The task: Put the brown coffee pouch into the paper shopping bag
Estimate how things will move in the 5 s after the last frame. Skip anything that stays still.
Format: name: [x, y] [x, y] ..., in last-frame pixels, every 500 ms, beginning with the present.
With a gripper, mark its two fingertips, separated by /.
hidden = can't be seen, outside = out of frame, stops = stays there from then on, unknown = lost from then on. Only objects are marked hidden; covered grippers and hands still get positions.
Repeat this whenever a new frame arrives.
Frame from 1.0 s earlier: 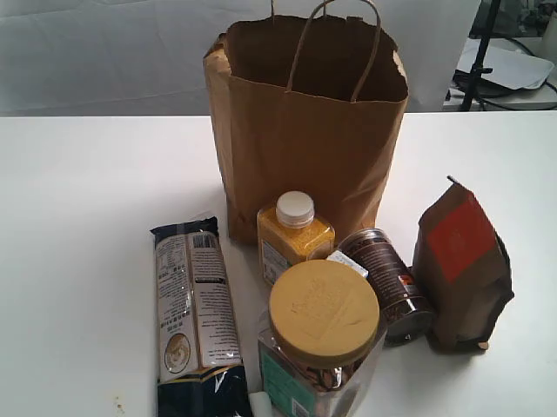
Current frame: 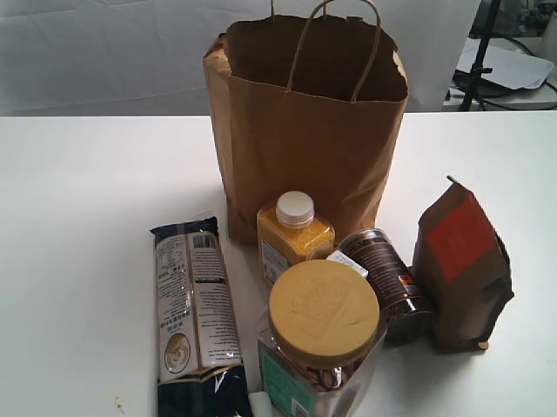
brown coffee pouch with red label: [463, 270] [463, 270] [463, 270] [475, 280] [496, 200] [488, 99] [433, 59] [378, 19] hidden hidden hidden
robot's right gripper: outside [515, 152]/[520, 152] [446, 219]/[499, 211] [447, 261]/[469, 258] [494, 196]/[512, 192] [538, 23]/outside outside outside outside outside [483, 132]/[483, 132]

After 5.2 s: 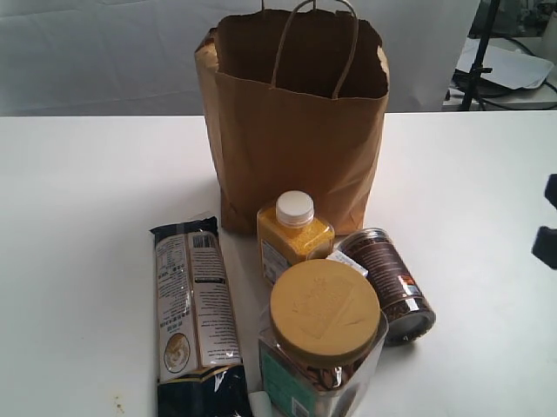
robot's right gripper: [546, 187]/[546, 186] outside outside stops

